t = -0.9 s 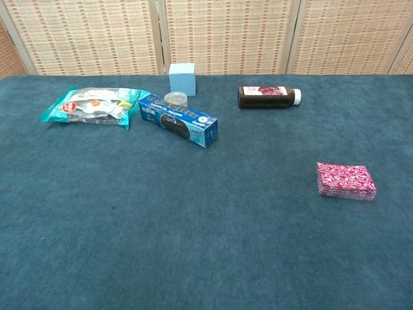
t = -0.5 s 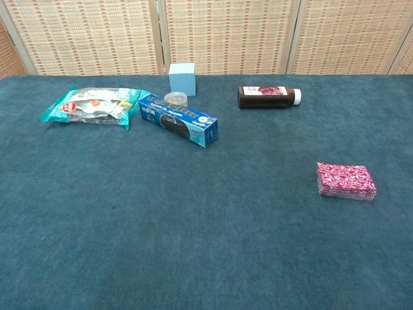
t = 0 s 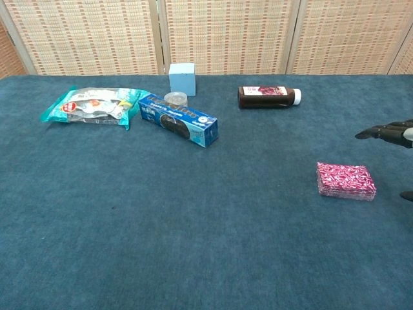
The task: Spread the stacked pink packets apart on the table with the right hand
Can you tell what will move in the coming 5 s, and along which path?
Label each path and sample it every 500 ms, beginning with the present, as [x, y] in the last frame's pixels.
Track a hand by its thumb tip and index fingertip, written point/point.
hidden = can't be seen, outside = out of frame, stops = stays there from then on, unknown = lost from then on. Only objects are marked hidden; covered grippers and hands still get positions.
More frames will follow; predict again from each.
pink patterned packet: [346, 178] [346, 178] [346, 178] [346, 178] [345, 178] [343, 176] [338, 167] [294, 184] [279, 196] stops
right robot hand: [401, 194]/[356, 136] [366, 201]/[331, 158] [359, 199]/[328, 161] [353, 198]/[326, 165] [350, 195]/[326, 166] [347, 193]/[325, 164] [342, 186]/[319, 154] [299, 202]/[275, 170] [293, 210]/[256, 162] [345, 202]/[306, 151] [361, 204]/[324, 156]

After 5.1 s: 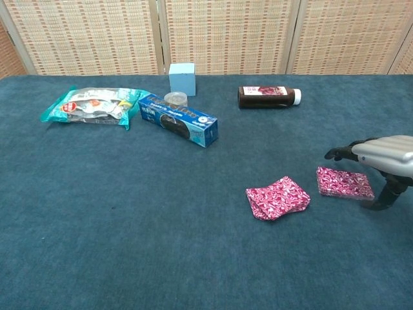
pink patterned packet: [345, 183] [344, 183] [344, 183] [344, 184] [343, 183] [344, 182] [340, 174] [343, 221] [349, 241] stops
right robot hand: [361, 205]/[325, 158] [354, 202]/[327, 167] [355, 201]/[330, 171] [354, 199]/[331, 172] [351, 198]/[330, 171] [350, 197]/[330, 169] [347, 191]/[324, 160] [356, 240]/[320, 204] [363, 258]/[313, 213] [377, 242]/[318, 181] outside

